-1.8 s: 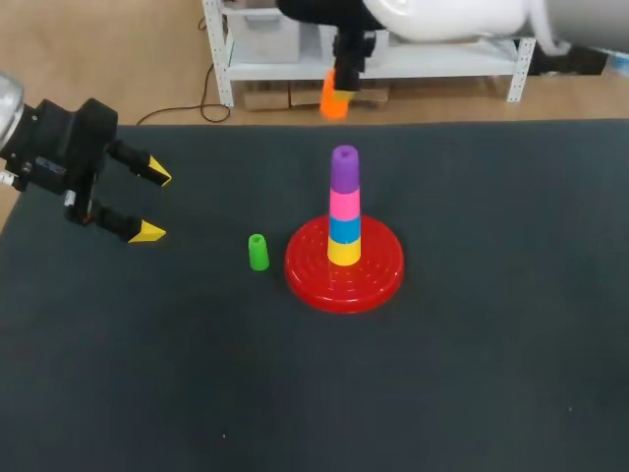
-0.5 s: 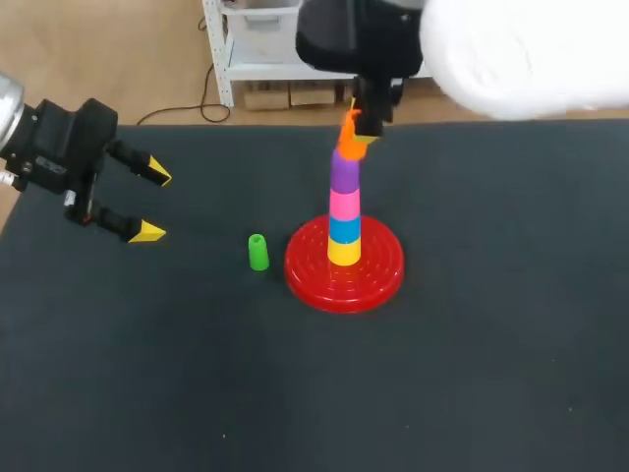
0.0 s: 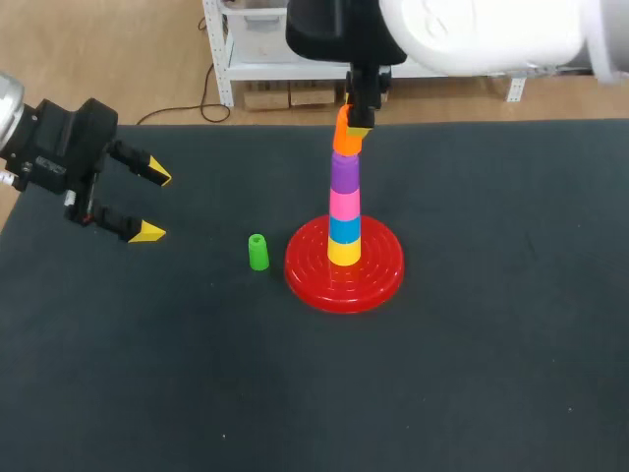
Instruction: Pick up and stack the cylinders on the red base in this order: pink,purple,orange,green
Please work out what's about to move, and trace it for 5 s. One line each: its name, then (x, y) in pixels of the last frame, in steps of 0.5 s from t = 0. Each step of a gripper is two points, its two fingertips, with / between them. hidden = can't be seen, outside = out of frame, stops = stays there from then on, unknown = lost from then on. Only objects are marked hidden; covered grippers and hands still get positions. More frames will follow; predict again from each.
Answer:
orange cylinder: (349, 130) (347, 135) (347, 141) (345, 145) (345, 146) (346, 143) (346, 142) hidden hidden hidden hidden
robot's right gripper: (353, 143)/(352, 125) (352, 148)/(351, 131) (352, 153)/(352, 136) (349, 156)/(348, 140) (351, 159)/(349, 143) (344, 154)/(344, 125) (339, 156)/(337, 98) (319, 193)/(309, 131) (282, 234)/(273, 178) (268, 254)/(263, 199) (269, 265)/(266, 213)

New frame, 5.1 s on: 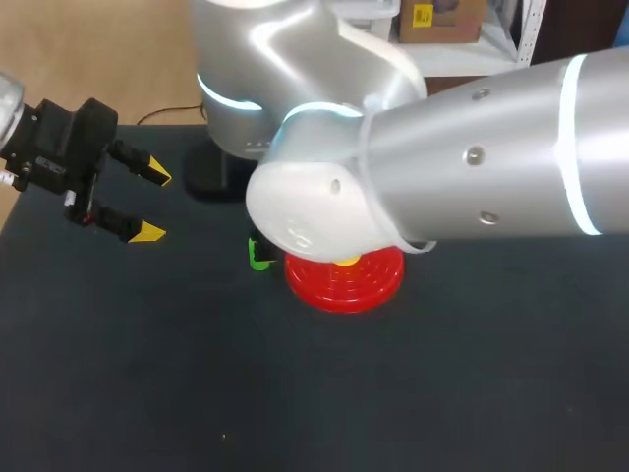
green cylinder: (258, 252) (258, 252) (258, 252) hidden hidden hidden (258, 252) (258, 254) (255, 243) (251, 191) (274, 114)
robot's right gripper: (267, 265)/(264, 213) (261, 261)/(260, 211) (262, 271)/(263, 223) (264, 278)/(264, 231) (263, 281)/(265, 236) (262, 284)/(263, 240) (260, 286)/(261, 241) (259, 274)/(259, 254) (259, 269)/(259, 255) (249, 201)/(249, 187) (271, 124)/(269, 109)

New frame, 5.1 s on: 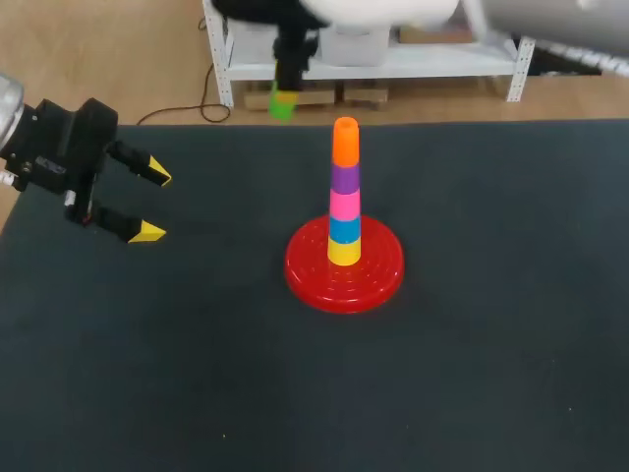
green cylinder: (284, 98) (316, 74) (350, 93) (352, 105) (351, 108) (350, 109) (349, 110) stops
robot's right gripper: (285, 109)/(283, 94) (317, 82)/(314, 67) (350, 102)/(347, 87) (352, 116)/(349, 102) (352, 120)/(349, 106) (350, 122)/(347, 108) (351, 123)/(348, 109) (348, 124)/(345, 110) (348, 124)/(344, 110) (353, 128)/(348, 115) (345, 125)/(340, 111)

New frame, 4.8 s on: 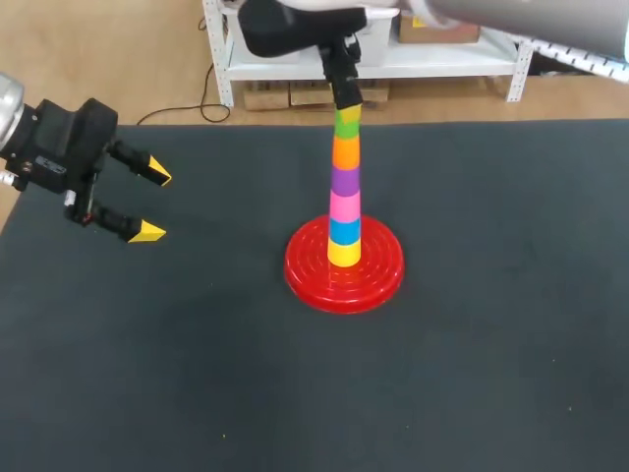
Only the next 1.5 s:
robot's right gripper: (348, 127)/(343, 114) (345, 124)/(341, 110) (351, 134)/(340, 102) (352, 113)/(343, 64)

